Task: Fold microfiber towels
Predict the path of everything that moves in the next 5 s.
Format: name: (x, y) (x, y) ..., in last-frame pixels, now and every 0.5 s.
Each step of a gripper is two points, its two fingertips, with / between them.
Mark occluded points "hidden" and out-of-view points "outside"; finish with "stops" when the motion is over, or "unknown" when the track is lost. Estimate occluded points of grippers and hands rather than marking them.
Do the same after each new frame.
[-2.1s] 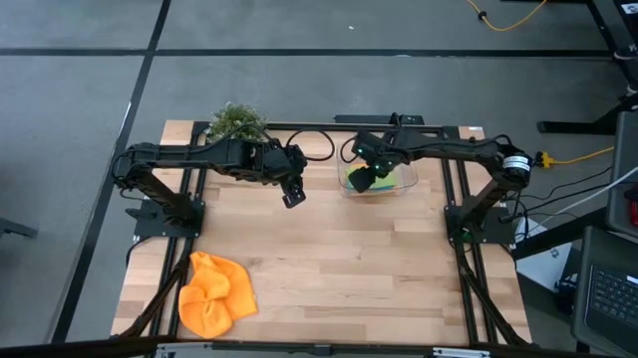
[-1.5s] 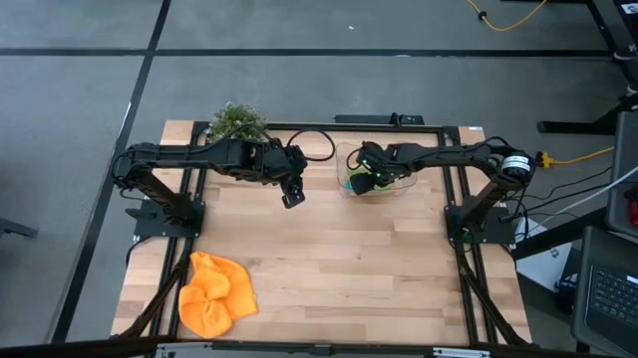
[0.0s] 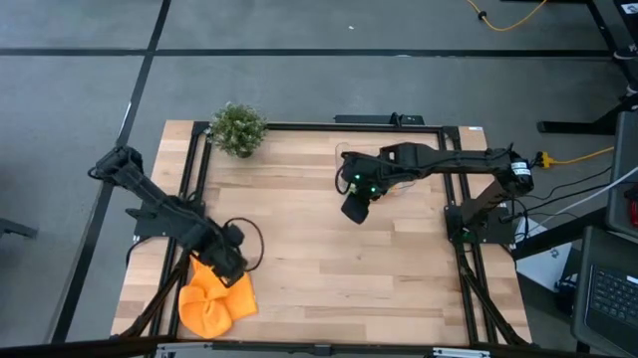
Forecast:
robot's left gripper: (220, 260)/(225, 267) (219, 286)/(226, 291) (218, 303)/(224, 308) (223, 291)/(228, 298) (238, 296)/(242, 301) (230, 299)/(236, 305) (232, 288)/(240, 301) (219, 292)/(227, 304) (214, 294)/(220, 308) (219, 290)/(225, 301) (225, 299)/(225, 300)

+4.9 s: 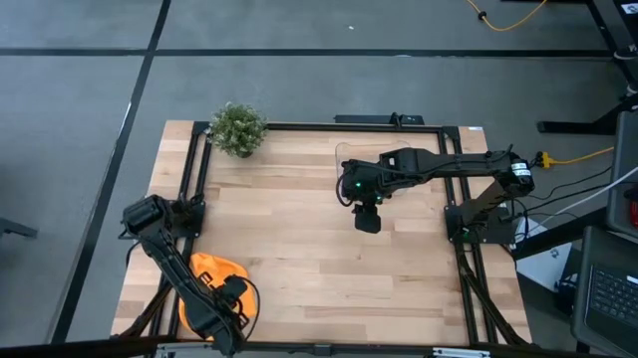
orange microfiber towel: (216, 296) (221, 297) (260, 286) (294, 282) (298, 283) (297, 284) (294, 286) stops
robot's left gripper: (224, 298)/(224, 299) (239, 295)/(239, 295) (286, 263)/(286, 263) (300, 276)/(300, 276) (302, 289)/(302, 289) (302, 289)/(302, 289) (278, 290)/(278, 290) (247, 298)/(247, 298) (240, 294)/(240, 294) (244, 297)/(244, 297) (245, 296)/(245, 296)
robot's right gripper: (353, 214)/(354, 202) (353, 214)/(354, 202) (348, 217)/(348, 205) (328, 258)/(322, 246) (315, 280)/(306, 266) (314, 289)/(305, 277) (326, 283)/(321, 272) (331, 282)/(328, 271) (311, 260)/(308, 248) (314, 255)/(310, 245) (318, 262)/(314, 254)

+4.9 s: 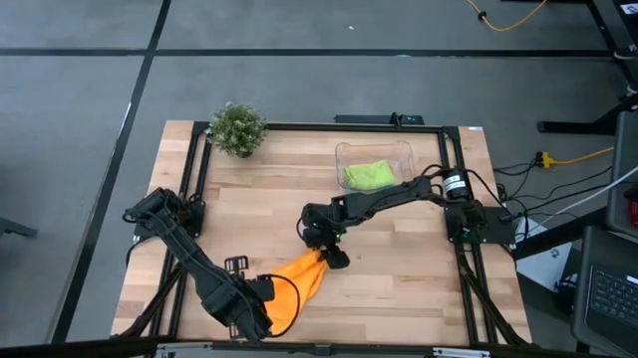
orange microfiber towel: (290, 286) (293, 278) (304, 248) (321, 225) (329, 254) (328, 277) (329, 253) (328, 251) (325, 288) (324, 289) (325, 251)
robot's left gripper: (245, 296)/(245, 296) (246, 296)/(246, 296) (258, 278)/(258, 278) (283, 212)/(283, 212) (282, 248)/(282, 248) (270, 265)/(270, 265) (264, 229)/(264, 229) (256, 225)/(256, 225) (252, 298)/(252, 298) (266, 262)/(266, 262) (264, 228)/(264, 228)
robot's right gripper: (318, 262)/(314, 253) (316, 252)/(316, 251) (335, 203)/(335, 203) (366, 203)/(366, 203) (377, 248)/(377, 248) (382, 263)/(382, 263) (357, 222)/(357, 222) (354, 213)/(354, 213) (384, 302)/(384, 302) (374, 250)/(374, 250) (357, 222)/(357, 222)

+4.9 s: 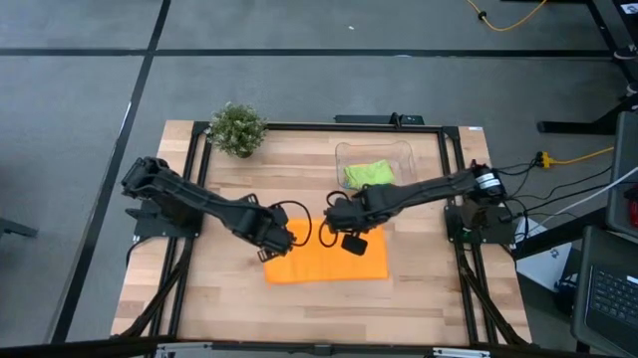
orange microfiber towel: (325, 250) (325, 255) (325, 256) (325, 258) (325, 258) (325, 258) (325, 258) (330, 260) (350, 270) stops
robot's left gripper: (264, 228)/(264, 228) (267, 243)/(267, 243) (266, 255)/(266, 255) (269, 272)/(270, 275) (259, 272)/(260, 278) (261, 254)/(262, 260) (264, 208)/(267, 214) (263, 206)/(266, 212) (260, 209)/(263, 214) (259, 215)/(262, 220) (259, 215)/(262, 220)
robot's right gripper: (358, 223)/(358, 223) (359, 231)/(359, 231) (359, 251)/(359, 251) (357, 273)/(361, 265) (362, 272)/(366, 259) (344, 270)/(349, 257) (288, 265)/(294, 253) (280, 273)/(284, 261) (316, 301)/(316, 287) (327, 283)/(330, 269) (369, 262)/(371, 247)

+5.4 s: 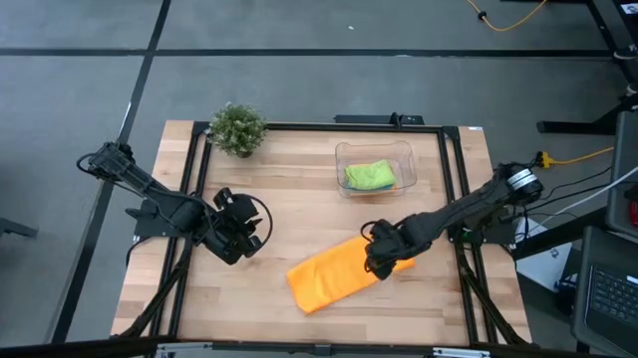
orange microfiber towel: (350, 270) (341, 266) (305, 263) (295, 261) (295, 261) (295, 261) (295, 253) (296, 247) stops
robot's right gripper: (385, 259)/(394, 249) (366, 254)/(376, 248) (317, 243)/(323, 233) (283, 227)/(287, 215) (296, 212)/(299, 199) (308, 228)/(313, 217) (306, 204)/(310, 193) (302, 207)/(306, 196) (268, 214)/(271, 202) (285, 227)/(289, 214) (304, 229)/(308, 216)

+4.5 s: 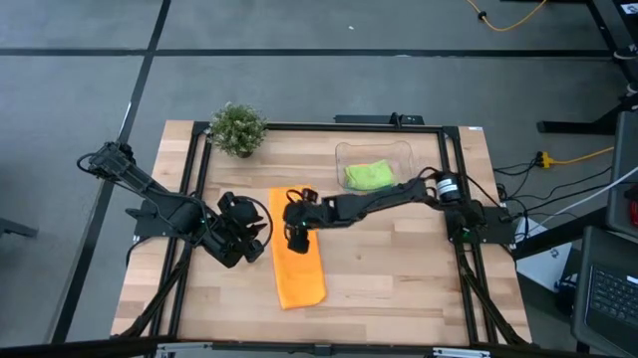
robot's left gripper: (264, 220)/(267, 225) (264, 218)/(267, 223) (266, 217)/(269, 222) (266, 217)/(269, 222) (266, 218)/(269, 222) (266, 217)/(269, 222) (265, 228)/(267, 233) (293, 258)/(294, 264) (300, 283)/(303, 294) (302, 302)/(303, 314) (302, 317)/(300, 331)
robot's right gripper: (285, 227)/(289, 214) (304, 229)/(308, 216) (294, 227)/(298, 214) (277, 212)/(284, 201) (281, 214)/(288, 204) (274, 210)/(280, 199) (281, 236)/(286, 222) (315, 276)/(316, 260) (333, 304)/(331, 289) (334, 310)/(331, 294) (330, 320)/(326, 304)

